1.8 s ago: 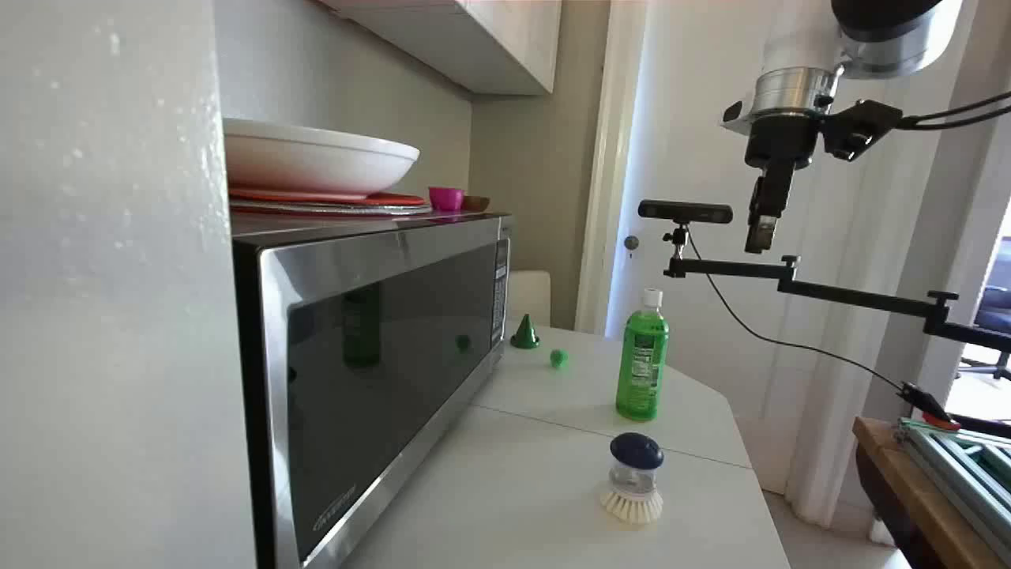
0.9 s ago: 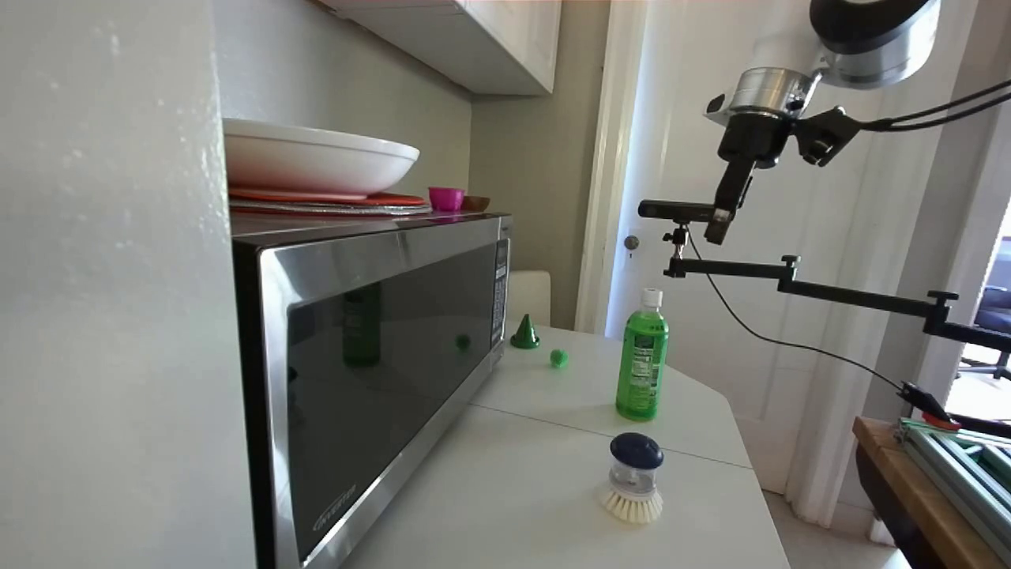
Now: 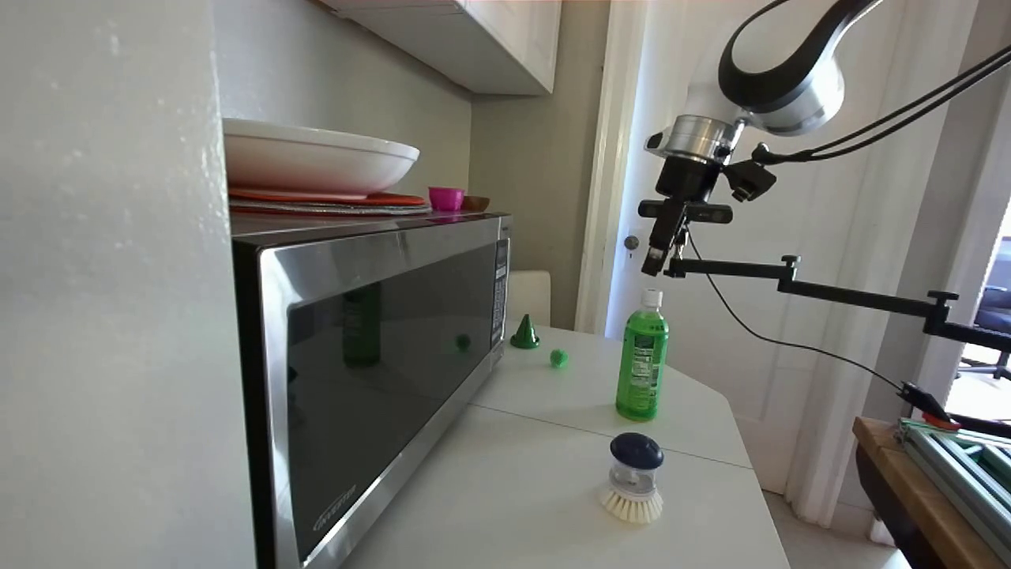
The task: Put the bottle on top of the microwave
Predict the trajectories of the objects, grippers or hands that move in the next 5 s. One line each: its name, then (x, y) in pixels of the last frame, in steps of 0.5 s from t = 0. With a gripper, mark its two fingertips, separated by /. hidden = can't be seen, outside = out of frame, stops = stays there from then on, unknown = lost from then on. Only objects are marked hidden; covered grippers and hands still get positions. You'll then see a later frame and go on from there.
green bottle: (643, 360) (643, 360) (643, 360) (644, 361) (646, 362) (651, 362) (651, 362) (651, 362) (651, 363) (651, 365) (629, 309)
gripper: (653, 270)/(649, 275) (654, 286)/(653, 294) (651, 292)/(653, 302) (640, 300)/(640, 311) (638, 308)/(638, 311) (639, 307)/(638, 310) (645, 282)/(645, 292) (664, 285)/(668, 294) (661, 293)/(664, 301) (661, 303)/(663, 308) (654, 286)/(656, 289)

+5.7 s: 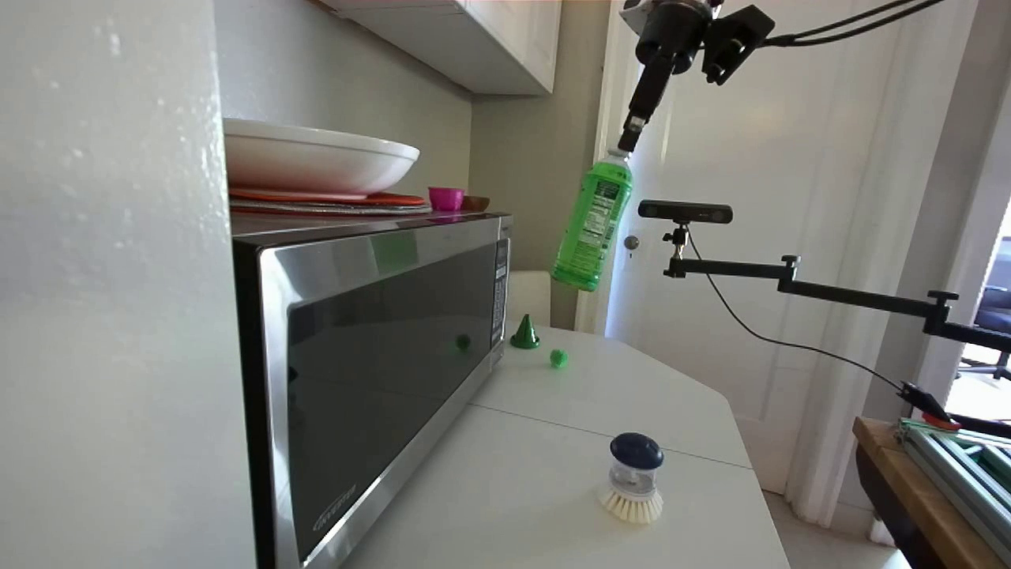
green bottle: (594, 221) (548, 180) (514, 154) (499, 151) (489, 150) stops
gripper: (621, 158)/(624, 153) (574, 126)/(575, 120) (544, 79)/(544, 72) (528, 90)/(527, 83) (515, 94)/(513, 87) (499, 92)/(498, 85) (485, 116)/(480, 104) (483, 114)/(477, 98) (488, 93)/(481, 76) (499, 39)/(496, 15) (581, 2)/outside

